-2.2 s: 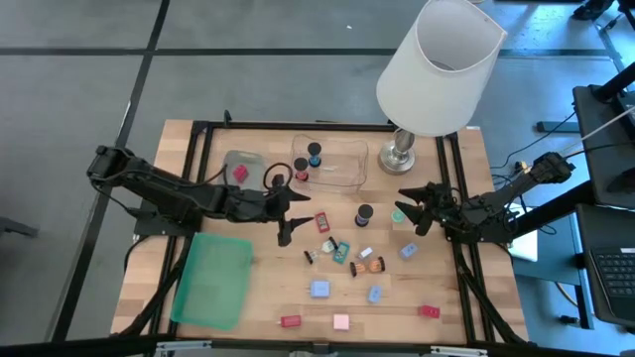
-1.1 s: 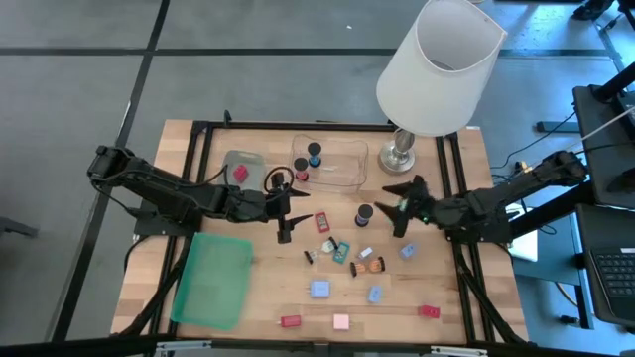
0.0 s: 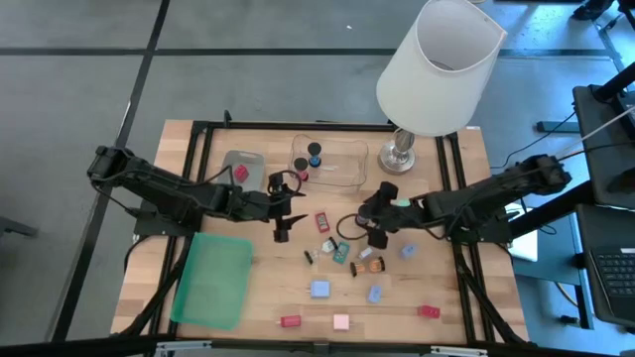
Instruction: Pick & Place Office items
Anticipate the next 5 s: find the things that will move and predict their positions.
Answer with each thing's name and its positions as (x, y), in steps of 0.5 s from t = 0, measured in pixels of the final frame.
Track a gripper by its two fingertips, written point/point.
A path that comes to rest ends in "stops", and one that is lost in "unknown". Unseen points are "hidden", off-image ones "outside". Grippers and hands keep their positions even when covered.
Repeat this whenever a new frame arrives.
purple hourglass with black caps: (363, 216) (363, 216) (363, 216) (351, 202) (346, 160) stops
robot's left gripper: (306, 196)/(308, 214) (305, 184)/(308, 201) (304, 184)/(307, 202) (304, 184)/(307, 201) (304, 184)/(307, 201) (304, 184)/(307, 201) (303, 181)/(307, 199) (302, 180)/(307, 197) (300, 182)/(304, 198) stops
robot's right gripper: (359, 224)/(364, 203) (358, 222)/(365, 203) (359, 218)/(364, 206) (343, 203)/(348, 189) (340, 159)/(350, 149) (341, 160)/(351, 151) (344, 156)/(354, 147) (341, 156)/(354, 143) (357, 163)/(370, 147) (388, 186)/(398, 169) (404, 187)/(420, 174)

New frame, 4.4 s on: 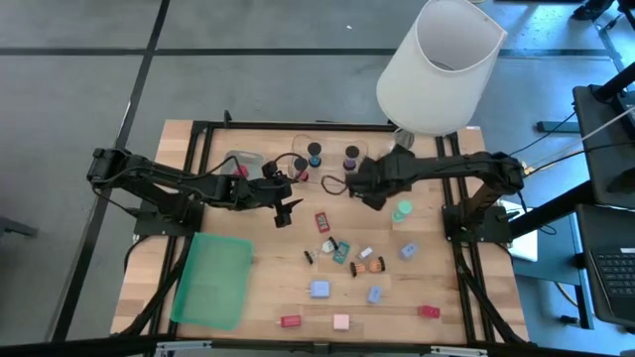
mint green hourglass: (401, 211) (401, 211) (401, 211) hidden hidden hidden hidden hidden hidden hidden (362, 178)
robot's right gripper: (382, 184)/(392, 167) (402, 185)/(416, 170) (404, 193)/(420, 183) (395, 195)/(411, 186) (394, 196)/(409, 184) (393, 202)/(406, 190) (394, 208)/(407, 197) (394, 212)/(408, 203) (397, 212)/(406, 206) (383, 196)/(392, 188) (356, 175)/(364, 166)

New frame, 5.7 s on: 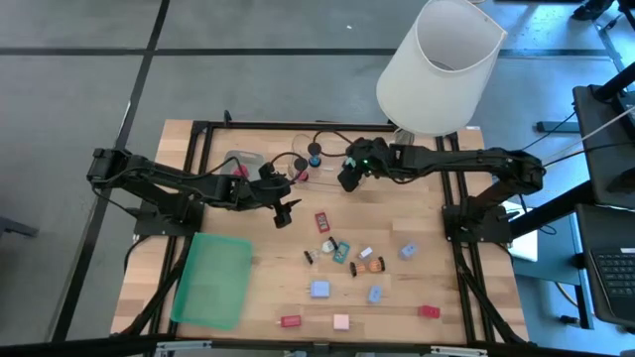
robot's left gripper: (295, 184)/(300, 200) (295, 184)/(300, 200) (294, 185)/(299, 200) (294, 185)/(299, 200) (294, 185)/(299, 200) (294, 185)/(299, 201) (294, 185)/(299, 201) (294, 185)/(299, 201) (300, 196)/(304, 212) (323, 233)/(323, 250) (315, 254)/(314, 271)
robot's right gripper: (343, 167)/(352, 158) (342, 171)/(351, 162) (339, 169)/(348, 161) (340, 168)/(349, 159) (338, 172)/(347, 163) (339, 171)/(348, 162) (337, 172)/(349, 160) (350, 166)/(363, 151) (363, 202)/(372, 185) (363, 213)/(372, 195) (363, 211)/(373, 194)

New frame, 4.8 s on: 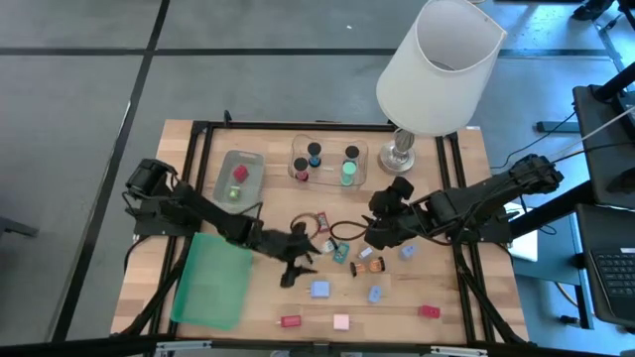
white hourglass with black caps: (320, 250) (320, 250) (320, 250) (321, 249) (320, 232) (313, 174) (314, 158) (316, 163) (318, 166) (320, 167) (324, 167)
robot's left gripper: (321, 255)/(318, 272) (314, 248)/(316, 267) (312, 248)/(315, 268) (308, 242)/(312, 255) (312, 232)/(314, 246) (295, 163)/(302, 175) (299, 151)/(305, 163) (301, 164)/(306, 176) (302, 165)/(305, 177) (301, 154)/(300, 167) (310, 159)/(303, 171)
robot's right gripper: (363, 215)/(373, 197) (363, 211)/(373, 194) (362, 210)/(373, 192) (362, 210)/(373, 192) (362, 210)/(373, 192) (363, 208)/(374, 190) (363, 205)/(374, 187) (363, 196)/(374, 179) stops

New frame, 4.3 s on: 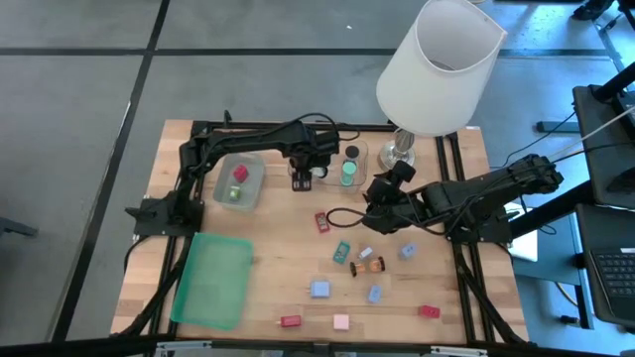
white hourglass with black caps: (319, 167) (323, 167) (327, 167) (326, 168) (318, 187) (315, 201) (316, 203) (316, 204) (321, 194) (331, 171) (332, 159)
robot's left gripper: (302, 163)/(302, 175) (304, 154)/(299, 166) (321, 152)/(313, 163) (314, 150)/(313, 165) (304, 186)/(304, 202) (304, 195)/(305, 212) (306, 195)/(306, 212) (306, 196)/(306, 213) (307, 188)/(309, 210) (280, 143)/(294, 161) (267, 136)/(282, 153)
robot's right gripper: (364, 193)/(375, 176) (364, 193)/(375, 176) (365, 193)/(375, 175) (364, 191)/(373, 173) (330, 212)/(334, 190) (323, 211)/(328, 187) (322, 216)/(326, 189) (322, 215)/(323, 198) (322, 206)/(326, 189) (336, 162)/(345, 151) (332, 164)/(341, 154)

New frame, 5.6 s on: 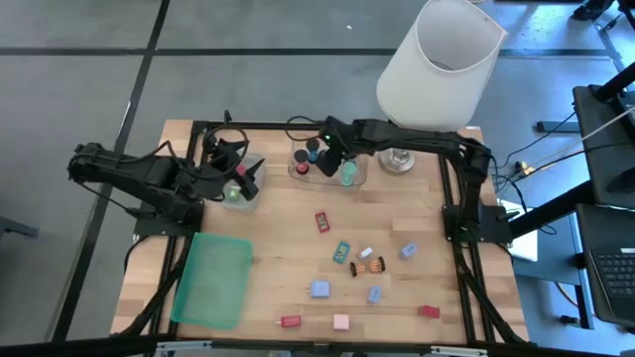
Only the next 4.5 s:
robot's left gripper: (250, 142)/(264, 159) (246, 143)/(259, 160) (245, 143)/(259, 160) (245, 144)/(259, 161) (245, 144)/(258, 162) (244, 144)/(258, 162) (244, 145)/(258, 162) (244, 145)/(257, 162) (250, 156)/(260, 174) (255, 174)/(263, 192)
robot's right gripper: (330, 158)/(338, 149) (334, 156)/(343, 147) (334, 156)/(343, 147) (333, 155)/(342, 147) (332, 157)/(341, 148) (331, 157)/(340, 148) (331, 154)/(341, 144) (331, 151)/(341, 139) (342, 184)/(349, 168) (366, 236)/(368, 217)

